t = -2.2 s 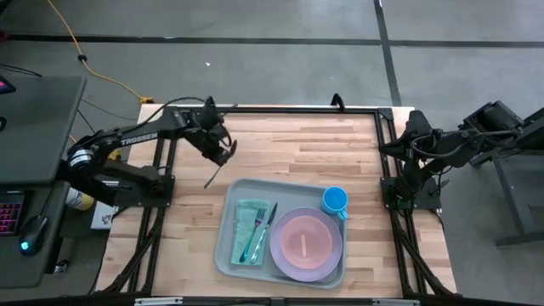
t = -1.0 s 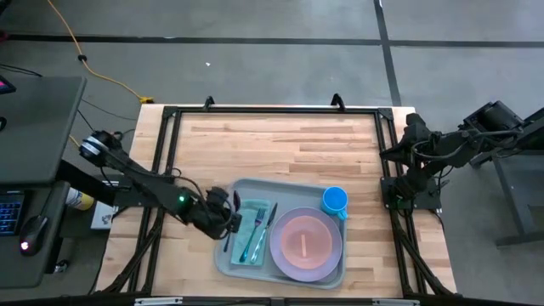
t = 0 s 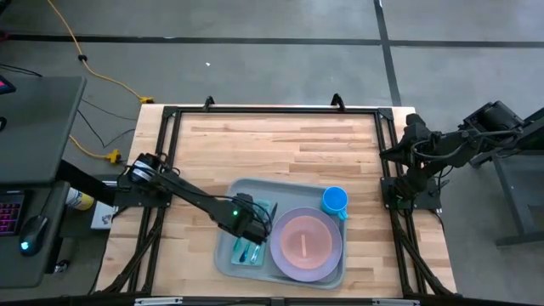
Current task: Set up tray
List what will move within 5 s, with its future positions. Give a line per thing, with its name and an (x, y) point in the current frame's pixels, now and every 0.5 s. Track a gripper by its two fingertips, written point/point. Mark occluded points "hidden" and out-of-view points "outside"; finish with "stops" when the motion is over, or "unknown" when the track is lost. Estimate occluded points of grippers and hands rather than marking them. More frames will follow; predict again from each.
robot's left gripper: (245, 218)/(246, 218) (243, 223)/(243, 223) (248, 228)/(248, 228) (243, 225)/(244, 225) (242, 222)/(246, 224) (255, 226)/(259, 228) (258, 230)/(262, 233) (262, 233)/(265, 236) (262, 235)/(266, 239) (258, 233)/(261, 234) (263, 231)/(263, 231)

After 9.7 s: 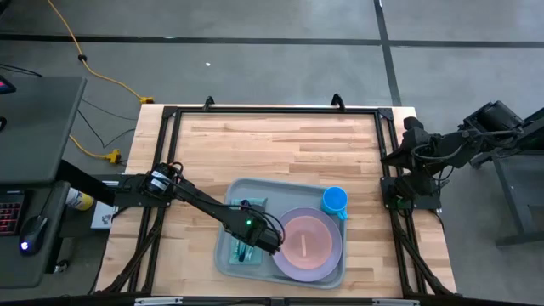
robot's left gripper: (256, 232)/(259, 233) (255, 231)/(259, 233) (255, 219)/(265, 223) (263, 207)/(272, 213) (253, 203)/(262, 210) (254, 200)/(262, 207) (264, 194)/(271, 202) stops

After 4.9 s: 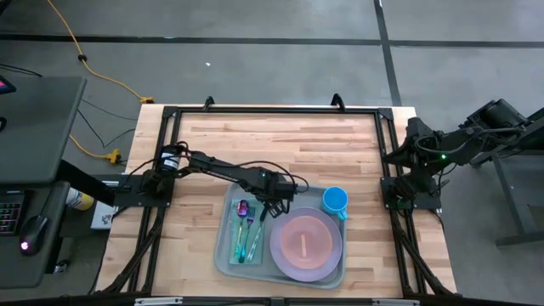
table knife: (258, 229) (258, 229) (258, 229) (246, 224) (252, 216) (258, 207) (266, 212) (271, 213) stops
robot's left gripper: (265, 191)/(271, 200) (268, 197)/(274, 205) (266, 198)/(272, 207) (267, 203)/(269, 206) (278, 198)/(278, 198) (285, 189)/(285, 189) (289, 193)/(289, 193) (286, 188)/(286, 188) (265, 202)/(265, 203) (278, 203)/(277, 209) (269, 198)/(268, 213)

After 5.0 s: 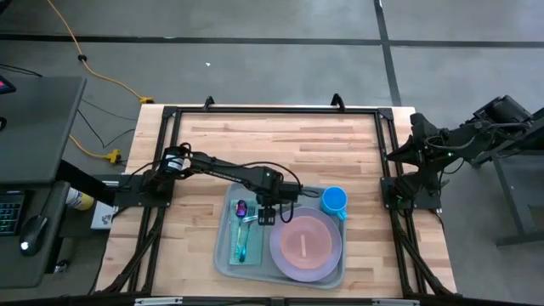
table knife: (273, 214) (273, 214) (273, 213) (273, 213) (273, 213) (272, 212) (271, 206) (271, 203) (262, 219) (258, 226) (262, 222)
robot's left gripper: (269, 198)/(268, 213) (272, 205)/(273, 220) (271, 203)/(272, 219) (271, 206)/(271, 221) (271, 207)/(272, 216) (272, 213)/(272, 213) (275, 211)/(275, 211) (271, 198)/(271, 198) (254, 225)/(254, 225) (262, 231)/(262, 231) (265, 221)/(265, 221)

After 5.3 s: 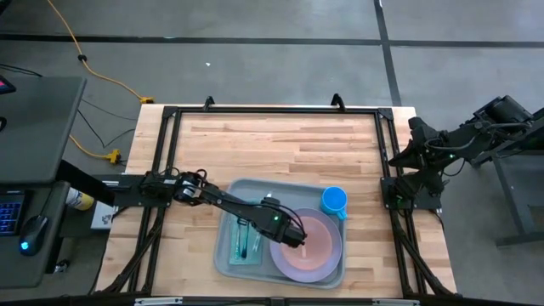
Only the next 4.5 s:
robot's left gripper: (264, 220)/(264, 220) (261, 224)/(261, 224) (258, 225)/(259, 225) (256, 224)/(264, 227) (256, 218)/(266, 222) (261, 186)/(271, 190) (228, 146)/(236, 151) (235, 163)/(236, 169) (238, 168)/(238, 173) (237, 168)/(237, 173)
robot's right gripper: (388, 165)/(388, 165) (388, 165)/(388, 165) (388, 165)/(388, 165) (388, 165)/(388, 165) (388, 165)/(388, 165) (395, 155)/(395, 155) (412, 121)/(412, 121) (414, 105)/(414, 105) (382, 124)/(382, 124) (330, 158)/(330, 158)

